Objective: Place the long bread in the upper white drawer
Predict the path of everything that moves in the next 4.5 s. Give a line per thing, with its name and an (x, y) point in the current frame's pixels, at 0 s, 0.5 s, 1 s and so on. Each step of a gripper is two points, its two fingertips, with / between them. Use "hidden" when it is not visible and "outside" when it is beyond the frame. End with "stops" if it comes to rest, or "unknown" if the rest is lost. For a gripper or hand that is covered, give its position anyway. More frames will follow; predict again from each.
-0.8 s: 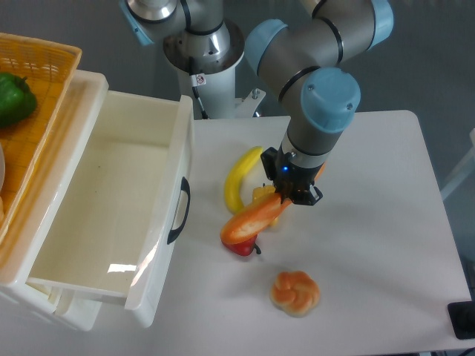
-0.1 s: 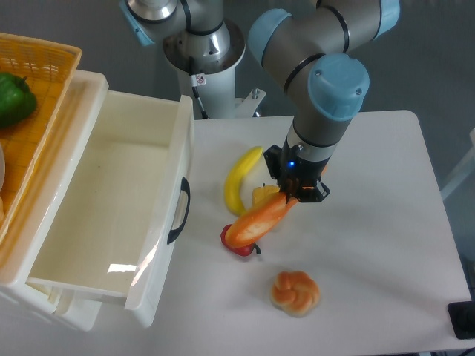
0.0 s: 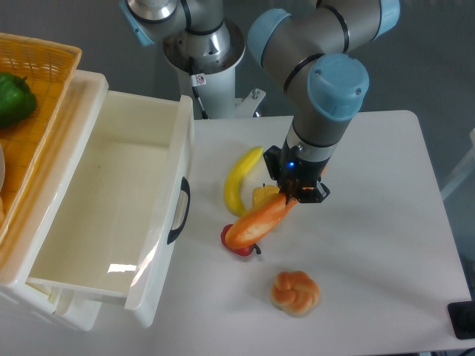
long bread: (273, 205) (268, 207) (263, 184) (242, 175) (207, 177) (168, 181) (130, 186) (122, 208) (123, 225) (123, 225)
gripper: (287, 201)/(287, 201) (282, 201)/(282, 201) (275, 173)/(275, 173) (255, 159)/(255, 159) (204, 150)/(204, 150) (162, 146)/(162, 146) (132, 168)/(122, 164) (145, 175)/(106, 160) (151, 180)/(111, 164) (225, 194)/(174, 174)

